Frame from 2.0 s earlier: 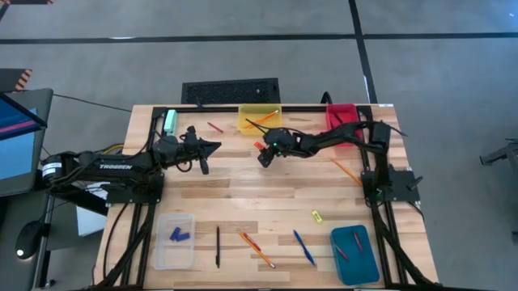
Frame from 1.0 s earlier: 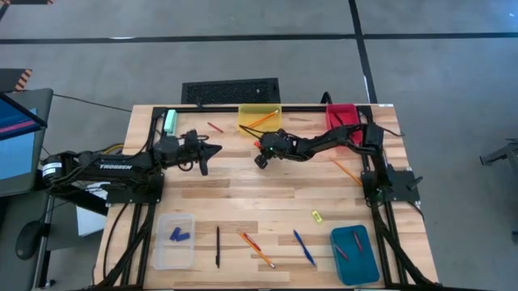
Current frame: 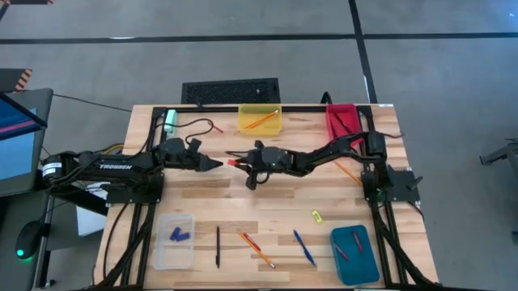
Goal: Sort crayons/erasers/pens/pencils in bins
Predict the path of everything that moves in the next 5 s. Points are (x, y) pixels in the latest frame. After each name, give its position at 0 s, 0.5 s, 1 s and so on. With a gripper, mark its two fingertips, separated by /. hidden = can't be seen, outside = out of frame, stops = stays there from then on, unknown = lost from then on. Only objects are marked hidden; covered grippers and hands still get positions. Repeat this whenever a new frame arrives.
orange eraser: (233, 163) (230, 163) (227, 163) (227, 163) (227, 163) (229, 165) (210, 184) hidden hidden hidden hidden
robot's left gripper: (221, 163)/(223, 164) (223, 163)/(225, 163) (224, 162)/(224, 162) (224, 162)/(225, 163) (227, 163)/(227, 163) (229, 164)/(229, 165) (213, 185)/(213, 185) (177, 228)/(177, 229) (173, 239)/(174, 239) (168, 240)/(170, 245) (166, 238)/(168, 243)
robot's right gripper: (234, 166)/(235, 162) (227, 167)/(228, 163) (227, 166)/(228, 162) (227, 166)/(227, 162) (227, 166)/(228, 162) (232, 171)/(234, 157) (257, 165)/(257, 164) (268, 166)/(268, 165) (269, 173)/(270, 173) stops

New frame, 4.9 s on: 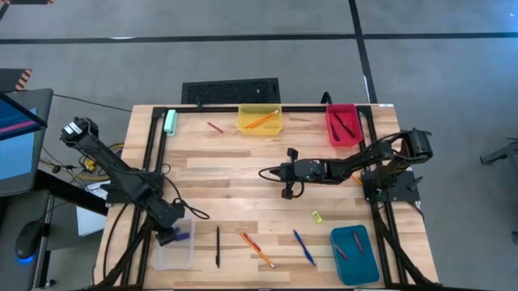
blue pen: (304, 247) (304, 247) (304, 247) (304, 247) (304, 247) (304, 247) (304, 247) (305, 247) (308, 245) hidden (316, 164)
robot's left gripper: (166, 238)/(168, 243) (169, 238)/(170, 244) (215, 203)/(215, 203) (226, 179)/(226, 179) (232, 167)/(232, 168) stops
robot's right gripper: (269, 173)/(269, 172) (269, 173)/(269, 172) (270, 174)/(270, 174) (275, 183)/(275, 183) (293, 214)/(294, 214) (307, 242)/(311, 238) (298, 249)/(305, 242) (300, 247)/(305, 243) (301, 245)/(301, 244) (294, 227)/(295, 226) (314, 157)/(315, 156)

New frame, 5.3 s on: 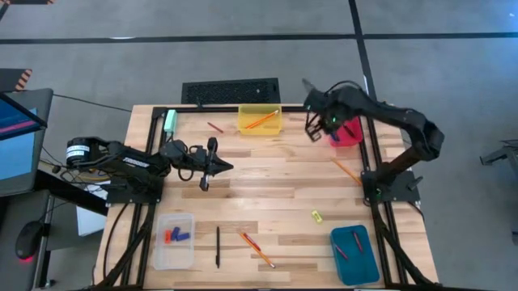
blue pen: (330, 127) (341, 125) (340, 126) (340, 127) (340, 127) hidden (340, 127) stops
robot's left gripper: (234, 167)/(234, 167) (234, 167)/(234, 167) (234, 166)/(234, 166) (234, 165)/(234, 165) (235, 164)/(235, 164) (235, 179)/(235, 179) (233, 200)/(233, 200) (231, 201)/(231, 201) (230, 195)/(230, 195) stops
robot's right gripper: (327, 129)/(328, 128) (339, 121)/(340, 120) (337, 126)/(338, 126) (335, 124)/(342, 122) (323, 117)/(324, 116) (294, 146)/(295, 146) (276, 193)/(277, 193) (262, 232)/(262, 232) (254, 248)/(257, 240) (255, 246)/(258, 239) (262, 237)/(264, 231)

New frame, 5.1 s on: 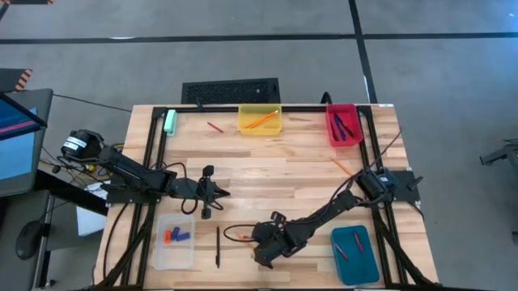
red crayon: (253, 242) (254, 237) (258, 234) hidden hidden hidden hidden hidden hidden (355, 242) (355, 242)
robot's left gripper: (230, 195)/(230, 195) (230, 195)/(230, 195) (230, 195)/(230, 195) (230, 195)/(230, 195) (230, 195)/(230, 195) (230, 195)/(230, 195) (230, 195)/(230, 195) (230, 195)/(230, 195) (231, 194)/(231, 194) (228, 165)/(228, 165) (222, 155)/(222, 155)
robot's right gripper: (262, 238)/(265, 231) (267, 237)/(267, 235) (272, 235)/(273, 234) (288, 231)/(290, 229) (319, 244)/(321, 242) (358, 259)/(360, 258) (354, 256)/(356, 255) (350, 256)/(355, 251) (339, 248)/(339, 247) (296, 223)/(296, 223) (278, 203)/(278, 203)

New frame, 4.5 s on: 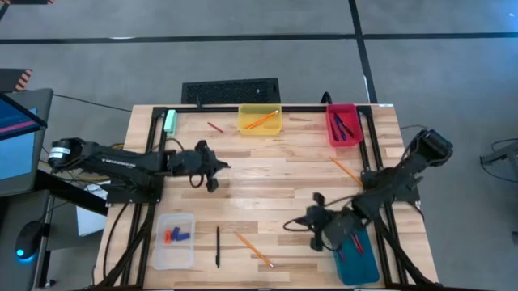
black pen: (218, 247) (218, 247) (218, 247) (218, 247) (218, 247) (218, 247) (216, 245) (216, 244) (215, 243) (211, 239) (213, 230)
robot's left gripper: (228, 165)/(228, 165) (222, 155)/(222, 155) (219, 189)/(219, 189) (218, 207)/(218, 207) (218, 214)/(218, 214) (216, 237)/(217, 239) (217, 232)/(223, 239) (216, 230)/(220, 236) (212, 230)/(219, 237) (214, 229)/(216, 232) (224, 227)/(224, 228)
robot's right gripper: (296, 223)/(296, 223) (278, 203)/(278, 203) (273, 193)/(273, 193) (266, 193)/(266, 193) stops

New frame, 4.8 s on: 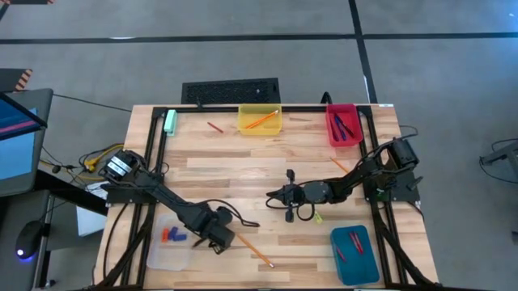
black pen: (208, 236) (223, 219) (238, 202) (246, 192) (247, 189) (252, 184) (261, 175) (271, 166) (325, 133) (336, 129) (336, 129)
robot's left gripper: (219, 228)/(220, 228) (229, 216)/(229, 217) (243, 197)/(243, 198) (250, 183)/(250, 183) (251, 181)/(251, 182) (251, 180)/(251, 181) (250, 178)/(249, 187) (231, 168)/(232, 177) (230, 172)/(231, 176) stops
robot's right gripper: (266, 195)/(266, 195) (267, 195)/(267, 195) (268, 200)/(268, 200) (251, 198)/(251, 192) (245, 192)/(247, 184) (244, 187)/(244, 184) (244, 187)/(244, 185) (263, 164)/(264, 163) (330, 118)/(331, 117) (342, 120)/(343, 119) (339, 123)/(341, 122)

